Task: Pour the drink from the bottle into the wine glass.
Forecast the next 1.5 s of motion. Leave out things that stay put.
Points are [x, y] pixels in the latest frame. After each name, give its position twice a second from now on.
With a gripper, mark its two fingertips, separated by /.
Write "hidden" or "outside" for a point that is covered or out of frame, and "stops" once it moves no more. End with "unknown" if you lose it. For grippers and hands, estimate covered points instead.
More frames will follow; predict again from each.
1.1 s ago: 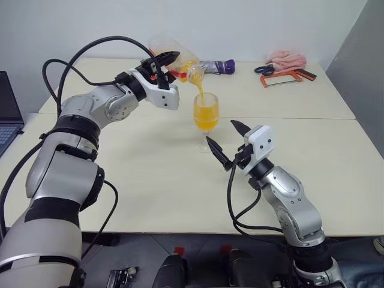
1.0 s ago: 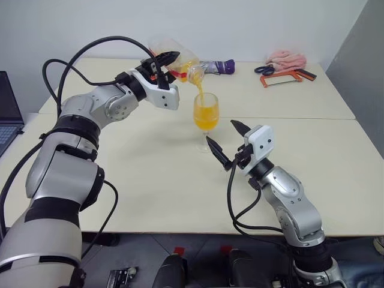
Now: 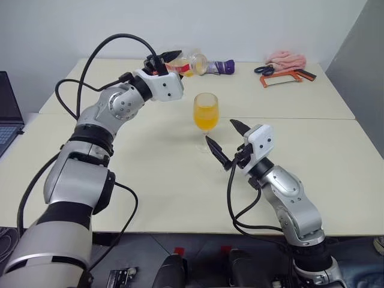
clear plastic bottle of orange drink: [184, 62] [163, 83] [135, 105] [113, 123]
left gripper: [182, 51]/[181, 74] [157, 75]/[166, 91] [126, 102]/[144, 109] [102, 124]/[128, 125]
right gripper: [206, 136]/[230, 119] [197, 140]/[218, 120] [186, 147]/[204, 123] [178, 152]/[193, 126]

